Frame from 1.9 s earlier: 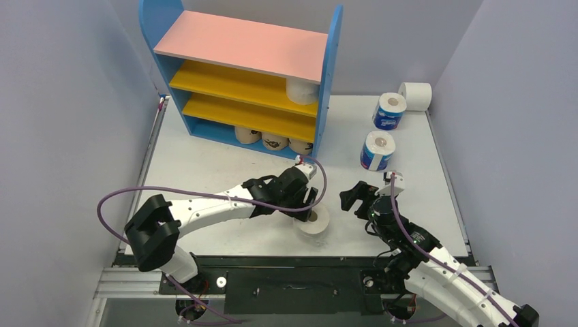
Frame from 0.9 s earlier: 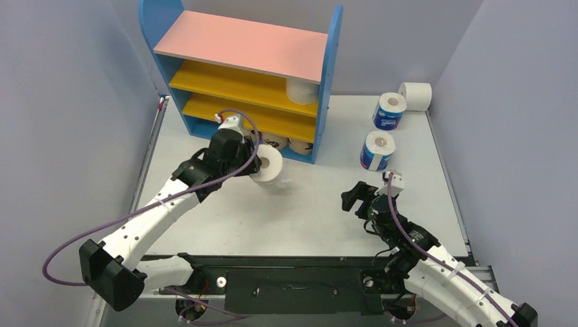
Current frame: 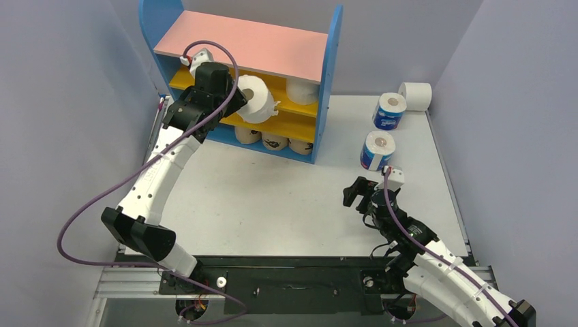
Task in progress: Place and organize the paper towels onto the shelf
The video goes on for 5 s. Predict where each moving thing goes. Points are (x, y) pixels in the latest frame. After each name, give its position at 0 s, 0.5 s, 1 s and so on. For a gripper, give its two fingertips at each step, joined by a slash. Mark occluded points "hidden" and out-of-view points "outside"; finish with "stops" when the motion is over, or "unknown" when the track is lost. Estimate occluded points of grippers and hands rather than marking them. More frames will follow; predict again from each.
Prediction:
white paper roll: (256, 99) (260, 95) (263, 94) stops
robot's left gripper: (236, 100)/(244, 95) (240, 93)/(248, 88) (243, 87)/(251, 82) (245, 82)/(255, 76) (245, 85)/(258, 76) (245, 86)/(259, 76) (248, 86)/(263, 76) (246, 82)/(263, 69) (236, 84)/(256, 71) (220, 117)/(244, 111) (227, 120)/(251, 117)

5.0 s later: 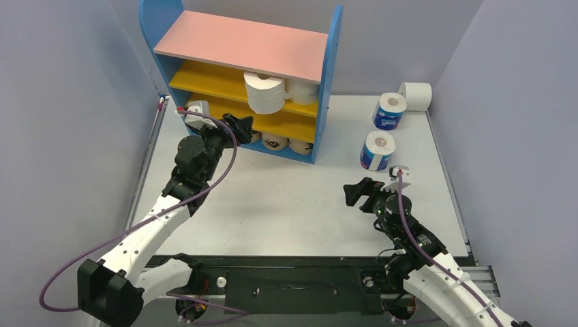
white paper roll: (266, 92) (266, 92) (266, 91) (265, 90) (265, 85) (266, 82) stops
robot's left gripper: (228, 118)/(252, 116) (240, 107)/(265, 113) (248, 96)/(273, 101) (248, 90)/(272, 93) (248, 86)/(271, 88) (250, 83)/(273, 85) (247, 85)/(271, 88) (248, 88)/(260, 89) (254, 91)/(265, 91) stops

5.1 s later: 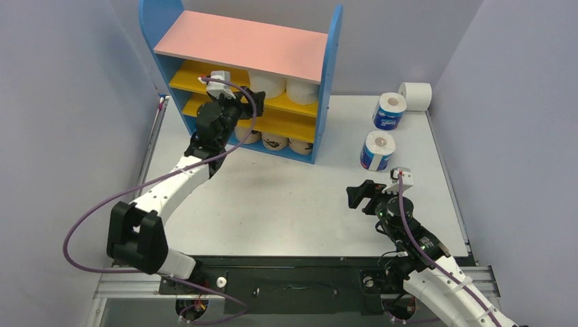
blue-wrapped paper roll: (377, 151) (377, 151) (377, 151) (377, 151) (377, 151) (377, 151) (377, 151) (375, 150) (353, 164) (331, 185) (316, 199)
robot's left gripper: (245, 91)/(264, 91) (218, 109)/(242, 104) (209, 174)/(232, 161) (218, 190)/(240, 179) (229, 200)/(249, 188) (233, 203)/(252, 190) (235, 205)/(254, 192) (236, 205)/(255, 193) (238, 205)/(256, 192) (242, 208)/(262, 197) (252, 202)/(272, 192)
robot's right gripper: (348, 188)/(367, 191) (351, 183)/(371, 190) (377, 151)/(397, 166) (395, 136)/(409, 154) (396, 121)/(409, 136) (388, 136)/(402, 150) (385, 142)/(400, 154) (380, 142)/(393, 153) (354, 156)/(368, 163) (333, 179)/(348, 183) (321, 191)/(342, 196)

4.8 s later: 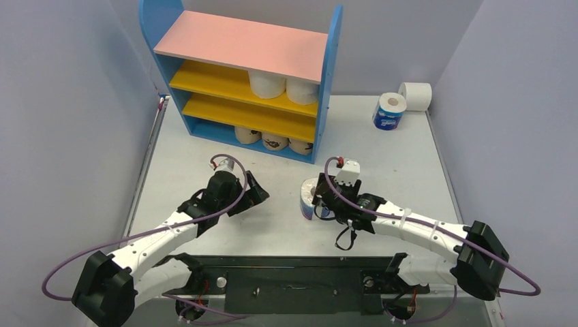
blue-wrapped paper roll: (316, 199) (316, 200) (316, 200) (315, 200) hidden (305, 209) (303, 212) stops
robot's left gripper: (249, 204)/(269, 195) (266, 197)/(283, 186) (283, 198)/(299, 187) (292, 202)/(311, 196) (278, 201)/(297, 196) (250, 203)/(269, 193) (253, 208)/(271, 198) (266, 204)/(281, 196) (282, 211)/(297, 207) (285, 205)/(302, 201) (281, 196)/(298, 191)
robot's right gripper: (319, 192)/(338, 196) (331, 174)/(349, 185) (322, 184)/(336, 198) (316, 196)/(329, 203) (313, 201)/(325, 202) (290, 212)/(310, 206) (288, 207)/(313, 201) (321, 194)/(339, 196) (306, 198)/(322, 199) (300, 213)/(316, 212) (309, 210)/(323, 211)

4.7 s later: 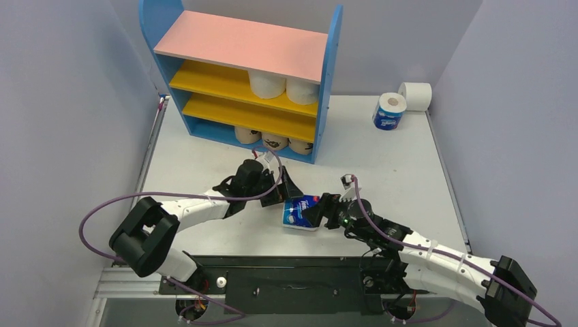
blue-wrapped paper roll: (302, 212) (300, 212) (299, 211) (306, 206) (316, 199) (318, 206) (317, 212) (315, 217) stops
robot's left gripper: (286, 200)/(303, 194) (275, 198)/(292, 192) (272, 206)/(288, 200) (267, 203)/(284, 198) (249, 198)/(267, 191) (247, 198)/(265, 191) (243, 202)/(262, 192) (241, 200)/(258, 189) (271, 199)/(295, 198) (288, 204)/(312, 209) (292, 206)/(313, 211)
robot's right gripper: (303, 211)/(318, 211) (307, 213)/(320, 214) (302, 211)/(309, 212) (312, 207)/(318, 207) (314, 206)/(323, 203) (310, 214)/(317, 209) (302, 221)/(314, 212) (300, 211)/(322, 199) (342, 189)/(364, 191) (347, 190)/(368, 194) (349, 191)/(369, 196)

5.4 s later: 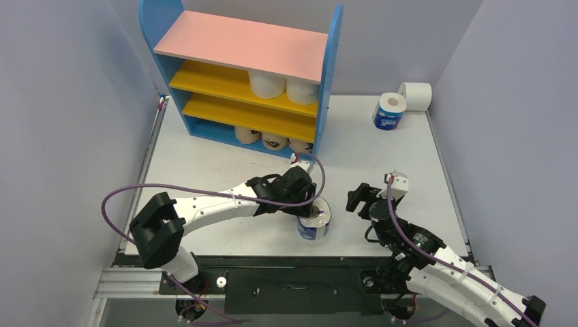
blue-wrapped paper roll: (314, 219) (312, 220) (294, 169) (269, 97) (267, 69) (272, 57) (258, 100) (276, 135) (279, 132) (281, 131) (285, 128)
robot's left gripper: (298, 209)/(312, 212) (303, 210)/(308, 212) (278, 157)/(285, 157) (246, 92)/(253, 91) (247, 61)/(254, 59) (252, 54)/(259, 52) (238, 100)/(244, 98) (263, 133)/(269, 132) (266, 127)/(271, 125) (265, 124)/(273, 120) (276, 120)/(284, 115)

